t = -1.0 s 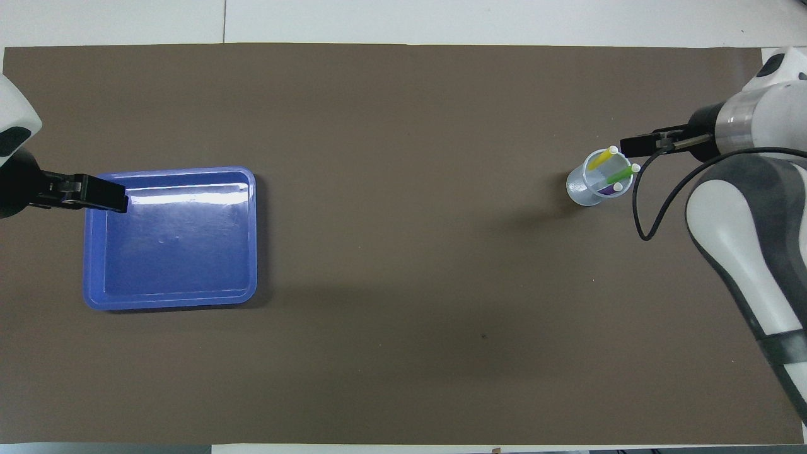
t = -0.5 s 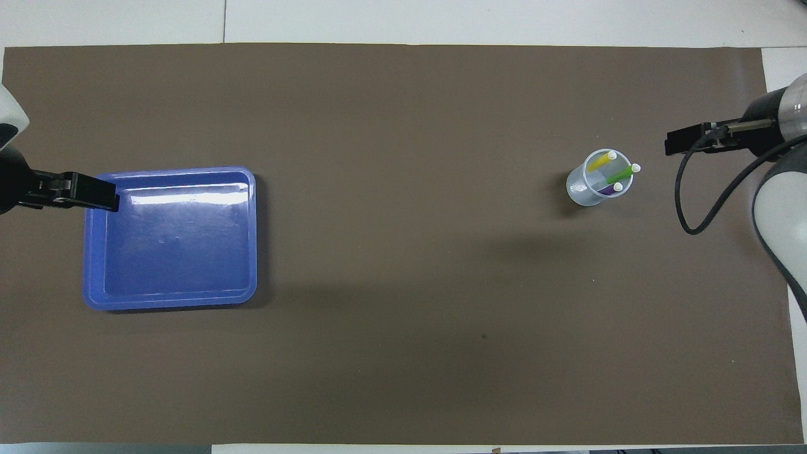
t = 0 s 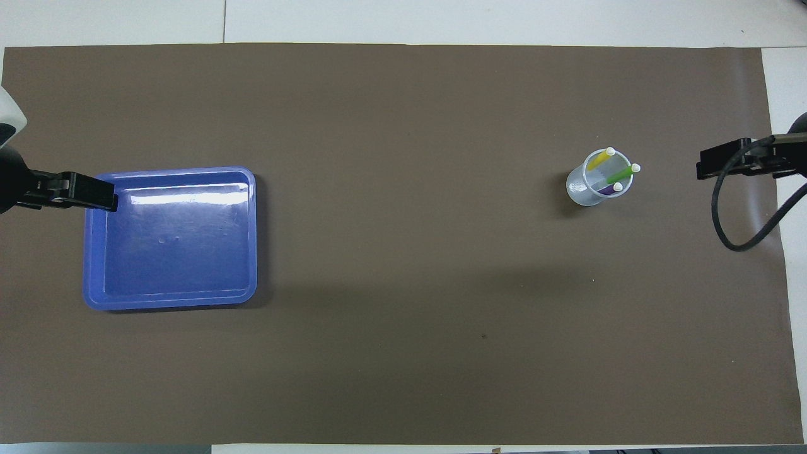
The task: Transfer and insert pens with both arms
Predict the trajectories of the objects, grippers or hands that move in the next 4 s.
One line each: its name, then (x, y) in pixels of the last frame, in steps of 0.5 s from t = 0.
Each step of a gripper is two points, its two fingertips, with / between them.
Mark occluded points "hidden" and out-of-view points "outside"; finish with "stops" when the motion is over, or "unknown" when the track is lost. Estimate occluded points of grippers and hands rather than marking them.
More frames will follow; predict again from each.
robot's right gripper: (773, 169)/(701, 171) (758, 179)/(687, 178) (760, 189)/(688, 187) (756, 192)/(684, 191) (755, 190)/(682, 190) (758, 191)/(685, 191) (755, 176)/(683, 175) (710, 162)/(647, 160) (697, 159)/(637, 154)

